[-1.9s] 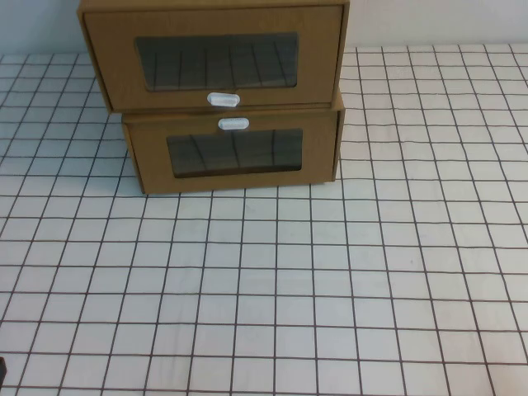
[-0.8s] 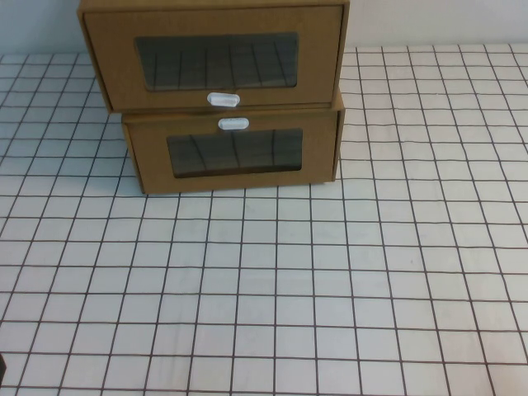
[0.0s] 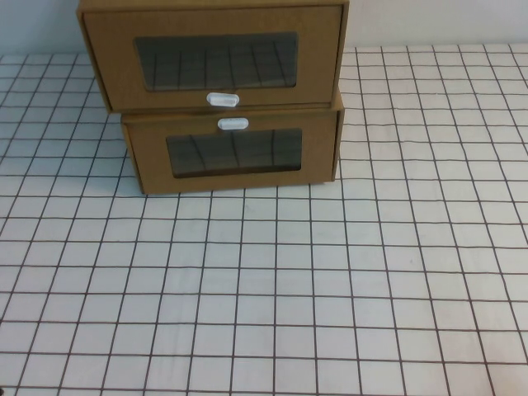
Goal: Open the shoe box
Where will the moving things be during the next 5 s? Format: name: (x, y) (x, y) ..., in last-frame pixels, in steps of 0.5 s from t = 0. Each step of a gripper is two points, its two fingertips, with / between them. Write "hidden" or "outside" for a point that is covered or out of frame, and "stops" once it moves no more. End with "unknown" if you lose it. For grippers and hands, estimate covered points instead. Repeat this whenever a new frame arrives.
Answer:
right gripper: outside outside outside outside outside outside outside (278, 213)/(293, 177) (230, 194)/(255, 146) (227, 174)/(248, 131) (224, 155)/(242, 115)

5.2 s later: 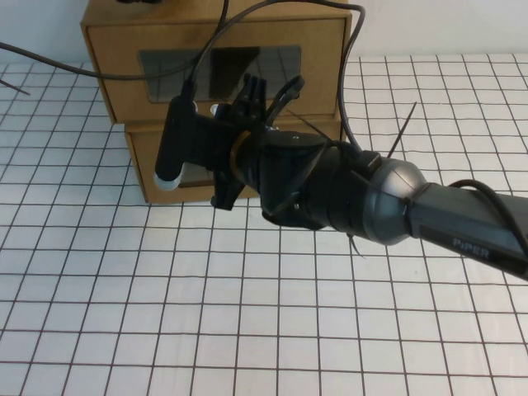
brown cardboard shoe box with windowed drawer: (218, 64) (218, 64) (218, 64) (219, 64) (219, 64) (219, 63) (221, 64) (224, 80) (226, 110) (226, 119) (226, 122)
right gripper: (223, 147)/(239, 109) (228, 145)/(243, 110) (229, 137)/(244, 105) (229, 131)/(242, 103) (230, 127)/(239, 103) (232, 120)/(236, 102) (234, 117)/(236, 105) (237, 145)/(240, 133) (244, 204)/(247, 193) outside outside

